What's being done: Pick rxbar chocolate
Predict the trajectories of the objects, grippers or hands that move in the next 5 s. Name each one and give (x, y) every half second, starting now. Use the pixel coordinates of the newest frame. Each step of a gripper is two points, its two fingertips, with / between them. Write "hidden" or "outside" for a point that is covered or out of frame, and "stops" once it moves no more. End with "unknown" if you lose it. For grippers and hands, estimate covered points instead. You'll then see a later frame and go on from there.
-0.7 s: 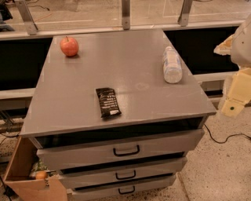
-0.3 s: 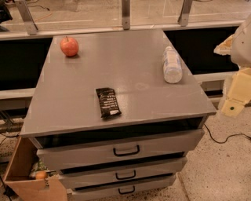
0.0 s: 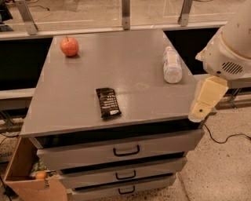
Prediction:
black chocolate rxbar: (108, 102) (108, 102) (108, 102) (108, 102) (108, 102) (108, 102) (108, 102) (107, 101) (106, 100) (105, 100) (114, 93)
robot gripper: (195, 120)/(192, 108) (191, 118)/(189, 107) (169, 113)/(169, 102) (147, 113)/(147, 102) (129, 115)/(131, 105) (115, 118)/(117, 108) (103, 120)/(106, 110) (98, 116)/(102, 107) (97, 112)/(101, 105) (98, 109)/(102, 103) (109, 102)/(112, 96)

